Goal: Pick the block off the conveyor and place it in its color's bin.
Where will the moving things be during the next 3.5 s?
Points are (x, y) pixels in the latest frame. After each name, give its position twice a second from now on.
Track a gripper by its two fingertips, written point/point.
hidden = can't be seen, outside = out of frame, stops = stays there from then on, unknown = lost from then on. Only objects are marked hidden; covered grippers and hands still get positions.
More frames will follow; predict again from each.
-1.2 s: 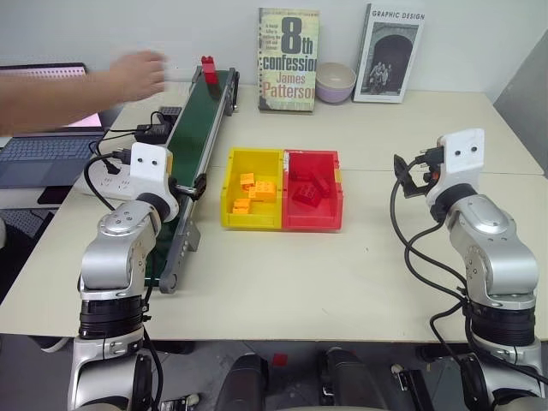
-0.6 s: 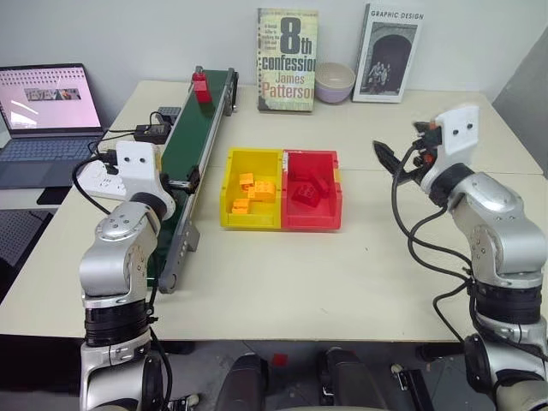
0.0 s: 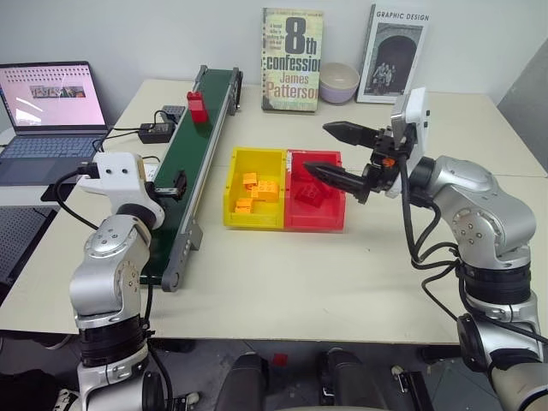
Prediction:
red toy block: (197, 107) (187, 127) (177, 150) (168, 176) (159, 203) (215, 159) (293, 176) (303, 198)
left gripper: (182, 171)/(134, 171) (185, 167)/(136, 166) (189, 167)/(141, 167) (183, 181)/(145, 181) (173, 198)/(148, 199) (236, 158)/(216, 152) (328, 176)/(315, 157) (317, 176)/(304, 144)
right gripper: (303, 164)/(323, 126) (296, 179)/(313, 138) (298, 186)/(316, 145) (300, 189)/(317, 148) (301, 191)/(318, 150) (326, 179)/(355, 145) (351, 182)/(391, 156) (351, 185)/(390, 158)

